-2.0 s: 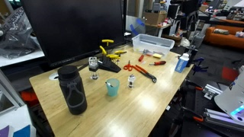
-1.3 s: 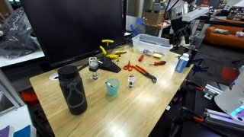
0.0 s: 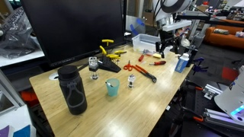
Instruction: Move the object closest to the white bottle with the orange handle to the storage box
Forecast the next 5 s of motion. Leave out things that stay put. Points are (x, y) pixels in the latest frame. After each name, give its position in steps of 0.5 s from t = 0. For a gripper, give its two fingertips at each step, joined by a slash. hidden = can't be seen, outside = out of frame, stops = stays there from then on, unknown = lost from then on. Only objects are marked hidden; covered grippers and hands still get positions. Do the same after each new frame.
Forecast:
gripper: (176, 54)/(164, 58) (168, 60)/(155, 61) (167, 62)/(154, 62) (165, 62)/(153, 61) (160, 63)/(150, 60) (161, 64)/(154, 60) (160, 65)/(154, 60) (157, 66)/(152, 60) (155, 65)/(152, 61) (154, 64)/(152, 62) (153, 64)/(151, 62)

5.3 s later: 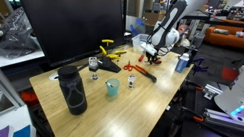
orange and black screwdriver: (154, 62) (151, 59) (147, 55) (148, 52) (148, 49) (146, 48) (146, 43) (151, 32) (155, 31) (157, 36) (158, 40)
gripper: (151, 64)/(149, 62) (150, 61)/(147, 60) (148, 58)/(145, 56) (149, 50)/(146, 49) (148, 51)/(145, 49) (146, 51)/(143, 49) (143, 48)/(141, 46) (149, 31)/(147, 28) (153, 34)/(150, 31) (156, 38)/(155, 35) (156, 41)/(154, 38)

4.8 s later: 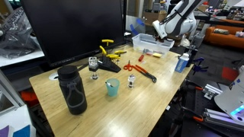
orange and black screwdriver: (159, 39) (157, 41) (154, 44) (153, 47) (151, 51) (150, 54) stops
clear plastic storage box: (153, 45) (153, 45) (153, 45) (154, 45) (154, 46) (155, 47) stops
gripper: (156, 40)/(155, 37) (156, 42)/(154, 40) (155, 44)/(153, 42) (154, 45)/(152, 39) (154, 45)/(152, 39) (152, 47)/(147, 39) (153, 47)/(148, 40) (154, 47)/(148, 39) (152, 42)/(146, 34) (149, 55)/(140, 48) (152, 64)/(143, 60)

